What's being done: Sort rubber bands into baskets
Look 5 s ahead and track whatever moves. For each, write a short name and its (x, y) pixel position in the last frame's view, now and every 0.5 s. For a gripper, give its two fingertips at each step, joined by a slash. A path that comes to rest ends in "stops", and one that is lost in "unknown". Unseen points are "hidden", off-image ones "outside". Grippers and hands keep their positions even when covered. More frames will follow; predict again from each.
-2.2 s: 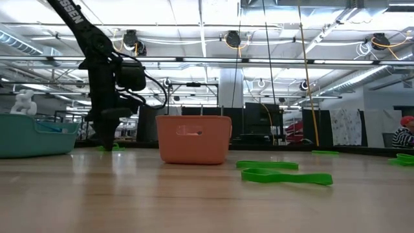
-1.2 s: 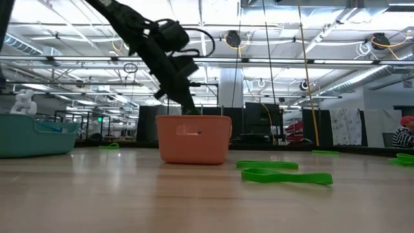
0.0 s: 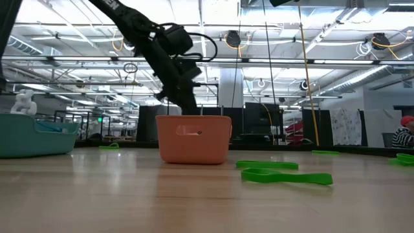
green rubber band: (408, 157) (408, 157) (408, 157) (406, 156) (405, 155) (399, 151) (343, 111) hidden (222, 2) (224, 8) (211, 50)
robot's left gripper: (193, 112)/(197, 111) (130, 105)/(131, 102) (113, 82)/(106, 75) (131, 6)/outside (132, 6)/outside outside (174, 13)/(166, 2) (208, 8)/outside outside outside (209, 57)/(209, 57)
robot's right gripper: outside/(273, 4) outside/(288, 11) (376, 78)/(372, 78) outside/(412, 143) (412, 166)/(409, 160) (396, 149)/(396, 149) (304, 83)/(304, 83) outside outside outside (273, 71)/(272, 71)

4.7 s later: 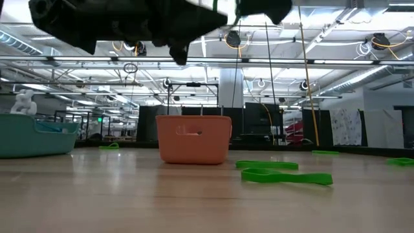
green rubber band: (226, 12) (206, 62) hidden hidden hidden hidden hidden hidden hidden hidden hidden
green rubber band: (109, 146) (109, 146) (109, 146) (109, 146) (109, 146) (109, 146) (109, 146) (109, 146) (109, 146) (109, 145) (133, 135)
robot's left gripper: (226, 18)/(226, 17) (203, 82)/(203, 82) (207, 116)/(207, 116) (200, 126)/(205, 124) (196, 117)/(202, 115) (132, 107)/(135, 108) (104, 129)/(108, 131) (114, 132)/(119, 133) (109, 146)/(115, 148) (109, 146)/(112, 147) (125, 136)/(125, 136)
robot's right gripper: (237, 4)/(235, 13) (278, 95)/(278, 93) (279, 122)/(278, 116) (281, 122)/(279, 117) (276, 120)/(276, 115) (256, 106)/(254, 100) (262, 111)/(258, 104) stops

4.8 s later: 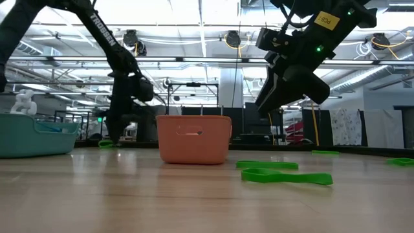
green rubber band: (109, 144) (170, 121) hidden hidden hidden hidden hidden hidden hidden hidden hidden
robot's left gripper: (113, 144)/(114, 144) (165, 114)/(165, 114) (208, 110)/(208, 110) (205, 118)/(208, 117) (185, 111)/(190, 108) (84, 79)/(78, 71) outside outside outside outside outside

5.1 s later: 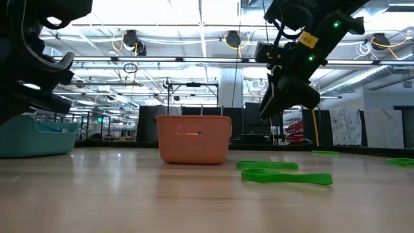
green rubber band: hidden hidden hidden (6, 93) (13, 72) (13, 74) hidden hidden (3, 81) (22, 51) (14, 102)
green rubber band: hidden hidden hidden hidden (4, 95) (3, 90) hidden hidden hidden (13, 71) (8, 117)
robot's left gripper: outside outside outside (24, 76)/(24, 76) (22, 69)/(22, 69) outside outside outside outside (25, 34)/(25, 34) (5, 83)/(5, 83)

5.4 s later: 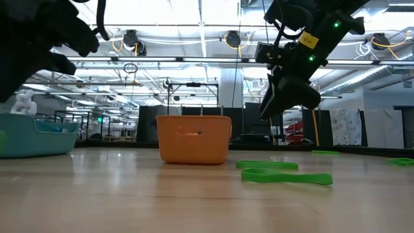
green rubber band: (1, 140) (5, 152) stops
green rubber band: hidden hidden hidden hidden (5, 31) (121, 70) (174, 99) hidden hidden hidden hidden
robot's left gripper: outside (20, 104)/outside outside outside outside (147, 75)/(147, 75) (200, 82)/(200, 82) (203, 119)/(203, 119) (200, 128)/(201, 128) (200, 119)/(204, 118) (215, 104)/(214, 100)
robot's right gripper: (262, 118)/(261, 112) (262, 118)/(261, 112) (262, 118)/(260, 112) (262, 118)/(260, 112) (262, 118)/(260, 112) (261, 118)/(260, 111) (261, 118)/(259, 111) (240, 89)/(241, 88) (239, 90)/(239, 90) (246, 91)/(246, 91) (282, 59)/(282, 59)

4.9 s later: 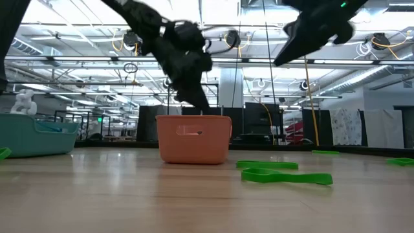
green rubber band: (287, 177) (287, 177) (287, 177) (287, 177) (287, 176) (288, 176) (266, 155) (229, 118) (206, 96) hidden hidden
robot's left gripper: (206, 111)/(207, 107) (242, 78)/(239, 74) (265, 144)/(265, 146) (265, 128)/(260, 130) (275, 165)/(268, 167) (276, 176)/(269, 179) (273, 172)/(273, 173) (225, 91)/(225, 91) (200, 101)/(200, 101) (203, 124)/(203, 124) (198, 119)/(199, 119)
robot's right gripper: (272, 67)/(272, 67) (308, 44)/(308, 44) (315, 52)/(314, 52) (315, 53)/(315, 53) (314, 52)/(314, 52) (318, 56)/(318, 56) (318, 64)/(318, 64) (319, 65)/(319, 65) (316, 62)/(316, 62) (304, 68)/(304, 68) (294, 69)/(294, 69)

